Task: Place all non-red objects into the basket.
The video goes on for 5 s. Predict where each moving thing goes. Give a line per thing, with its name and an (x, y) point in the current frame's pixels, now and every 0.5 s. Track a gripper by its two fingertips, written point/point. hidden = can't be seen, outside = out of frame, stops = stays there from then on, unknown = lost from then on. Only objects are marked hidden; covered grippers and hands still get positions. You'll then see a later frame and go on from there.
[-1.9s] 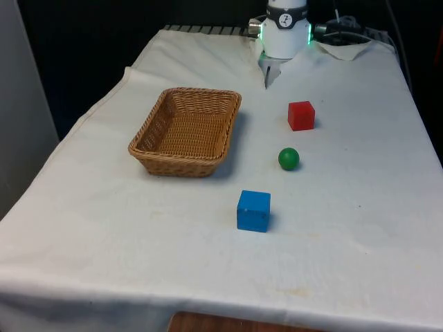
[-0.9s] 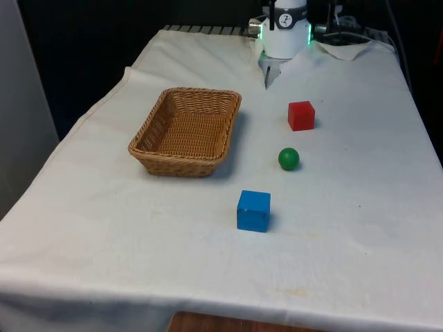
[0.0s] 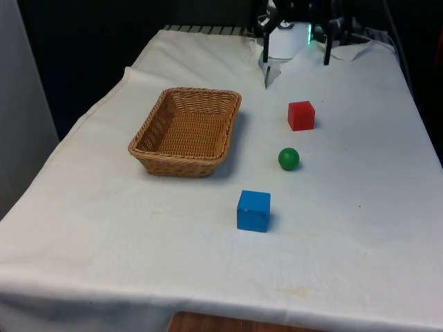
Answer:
blue cube: (253, 211) (253, 211) (253, 211) (253, 211) (253, 211) (253, 211) (253, 211) (253, 211) (254, 211) (252, 199) (247, 176)
black two-finger gripper: (265, 62)/(326, 64) (250, 92)/(312, 96) (237, 122)/(299, 126) (234, 149)/(295, 151) (232, 173)/(292, 174) (232, 194)/(290, 195) (229, 204)/(285, 206) (228, 212)/(283, 214) (235, 217)/(274, 218) (235, 206)/(270, 208) (230, 183)/(266, 184)

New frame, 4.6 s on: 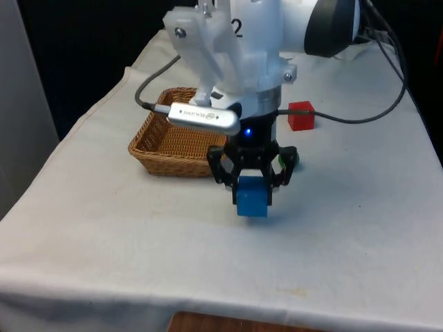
blue cube: (252, 196) (246, 171) (241, 145) (236, 124) (234, 109) (232, 96) (227, 90) (212, 93) (195, 98) (184, 109) (182, 122)
black two-finger gripper: (235, 203)/(270, 205) (229, 178)/(265, 178) (223, 152)/(259, 152) (218, 131)/(255, 130) (216, 116)/(252, 115) (214, 103)/(250, 101) (210, 97)/(244, 94) (196, 99)/(228, 97) (179, 104)/(210, 104) (169, 114)/(199, 114) (168, 126)/(197, 129)

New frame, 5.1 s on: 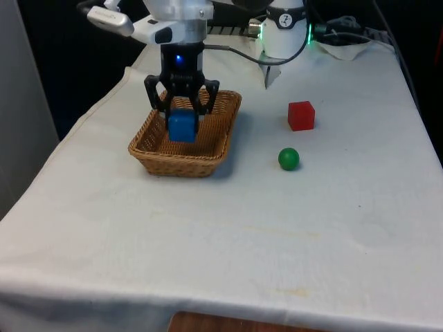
blue cube: (182, 125) (184, 133) (190, 142) stops
black two-finger gripper: (167, 129)/(197, 131) (170, 137)/(199, 139) (161, 133)/(208, 136) (160, 120)/(208, 122) (177, 117)/(225, 119) (195, 115)/(242, 116) (214, 118)/(262, 119) (235, 123)/(283, 122) (249, 128)/(297, 125) (260, 133)/(309, 131) (264, 141)/(312, 140)

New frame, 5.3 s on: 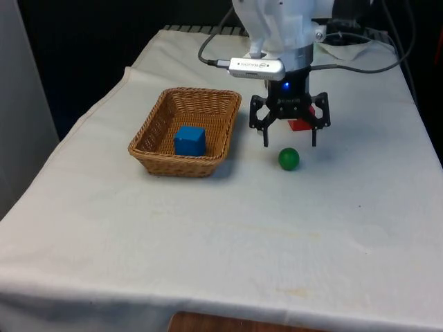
green ball: (289, 158) (289, 158) (289, 158) (289, 159) (293, 159) (297, 160) (295, 138) (289, 121) (270, 112) (244, 107) (225, 102)
black two-finger gripper: (266, 146)/(314, 146) (271, 154)/(318, 153) (271, 160)/(318, 160) (272, 160)/(318, 160) (278, 162)/(313, 162) (284, 165)/(309, 165) (282, 144)/(308, 143) (276, 126)/(302, 125) (257, 118)/(283, 117) (232, 112)/(257, 112) (212, 107)/(236, 106)

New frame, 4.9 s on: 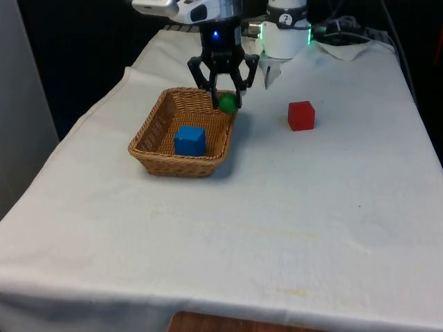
green ball: (228, 103) (213, 98) (204, 97) (200, 103) (198, 108) (197, 113) (208, 115) (219, 114) stops
black two-finger gripper: (215, 108)/(239, 107) (201, 102)/(224, 102) (192, 101)/(214, 102) (188, 107)/(210, 108) (186, 111)/(208, 113) (182, 111)/(208, 114) (177, 108)/(211, 111) (183, 103)/(224, 106) (204, 97)/(248, 98) (226, 94)/(271, 93) (244, 85)/(291, 81)

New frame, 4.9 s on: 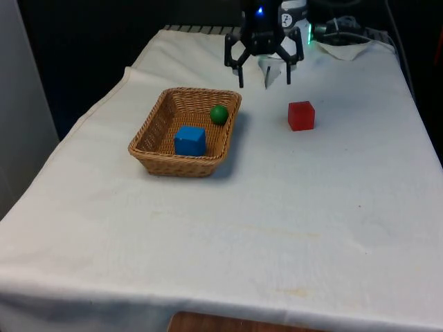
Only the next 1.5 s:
black two-finger gripper: (242, 87)/(289, 84) (252, 77)/(300, 72) (254, 71)/(303, 67) (246, 72)/(295, 71)

